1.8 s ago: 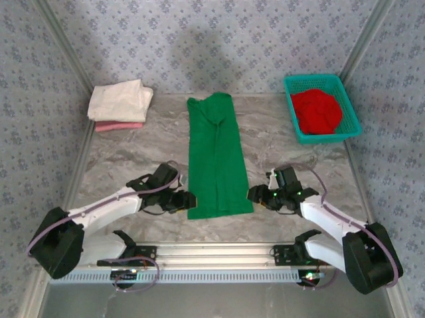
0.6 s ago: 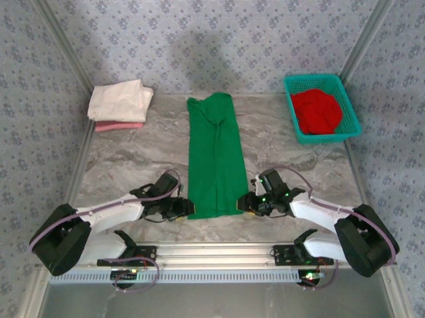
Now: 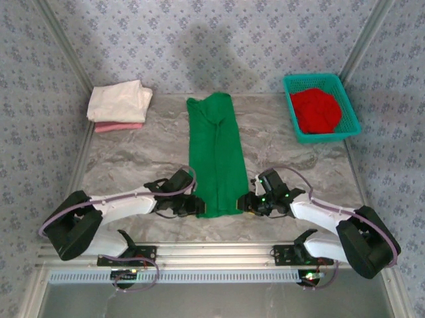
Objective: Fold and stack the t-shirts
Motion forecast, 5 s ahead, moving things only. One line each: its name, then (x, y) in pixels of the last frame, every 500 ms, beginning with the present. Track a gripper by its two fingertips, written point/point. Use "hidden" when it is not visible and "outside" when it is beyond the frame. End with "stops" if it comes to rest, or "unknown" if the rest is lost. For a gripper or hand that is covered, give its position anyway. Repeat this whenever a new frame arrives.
green t-shirt: (216, 159) (216, 159) (215, 159) (213, 161) (214, 166) (215, 149) (215, 145) (214, 144) (214, 144) (214, 146) (212, 156)
robot's left gripper: (196, 212)/(203, 211) (196, 211)/(200, 210) (190, 209)/(190, 209) (186, 209)/(187, 209) (185, 205)/(185, 205) (192, 159)/(192, 159) (192, 146)/(192, 146) (185, 122)/(195, 121) (188, 151)/(194, 151) (189, 162)/(196, 161) (178, 183)/(186, 181)
robot's right gripper: (237, 207)/(243, 209) (237, 206)/(244, 209) (240, 205)/(244, 206) (233, 212)/(234, 212) (233, 207)/(233, 207) (241, 169)/(242, 169) (238, 151)/(239, 151) (235, 123)/(241, 127) (229, 156)/(230, 156) (229, 164)/(229, 164) (227, 175)/(230, 176)

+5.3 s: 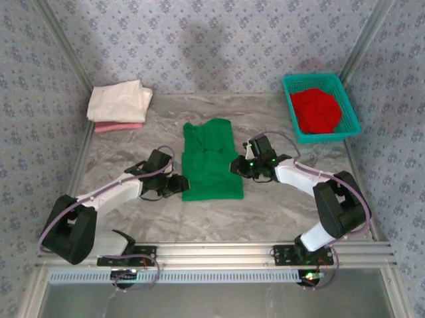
green t-shirt: (211, 162) (211, 162) (211, 162) (211, 162) (211, 162) (211, 162) (211, 162) (210, 166) (209, 171) (209, 153) (207, 140)
robot's left gripper: (179, 191)/(187, 188) (182, 204)/(191, 201) (184, 200)/(192, 197) (183, 196)/(191, 194) (187, 196)/(188, 195) (187, 195)/(187, 195) (187, 195)/(187, 195) (184, 199)/(184, 199) (183, 195)/(183, 195) (179, 149)/(179, 149) (168, 106)/(175, 104)
robot's right gripper: (230, 169)/(234, 170) (232, 176)/(236, 178) (233, 178)/(237, 179) (235, 182)/(239, 183) (240, 189)/(246, 193) (236, 192)/(243, 197) (237, 193)/(237, 193) (237, 196)/(238, 197) (238, 197)/(238, 197) (232, 141)/(233, 141) (220, 96)/(226, 99)

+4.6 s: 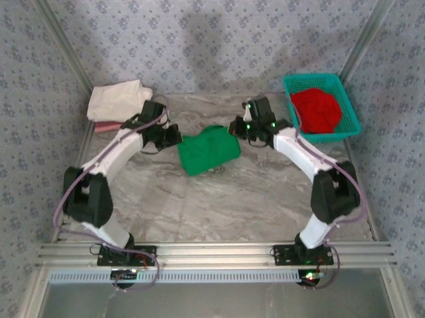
green t-shirt: (209, 150) (206, 138) (206, 136) (206, 135) (209, 134) (214, 133) (190, 119) (154, 107) (129, 99) (123, 100) (119, 101)
robot's left gripper: (180, 140)/(180, 140) (161, 105)/(170, 101) (168, 152)/(181, 145) (176, 149)/(191, 140) (188, 143)/(200, 136) (198, 136)/(198, 136) (177, 114)/(178, 114) (141, 88)/(142, 88) (117, 89)/(118, 90) (83, 82)/(105, 88) (82, 76)/(106, 72)
robot's right gripper: (230, 130)/(231, 130) (219, 91)/(226, 96) (225, 122)/(230, 124) (224, 136)/(225, 136) (224, 135)/(225, 135) (220, 125)/(225, 128) (238, 118)/(247, 121) (242, 136)/(252, 139) (228, 147)/(242, 148) (224, 148)/(238, 148) (230, 136)/(249, 134)

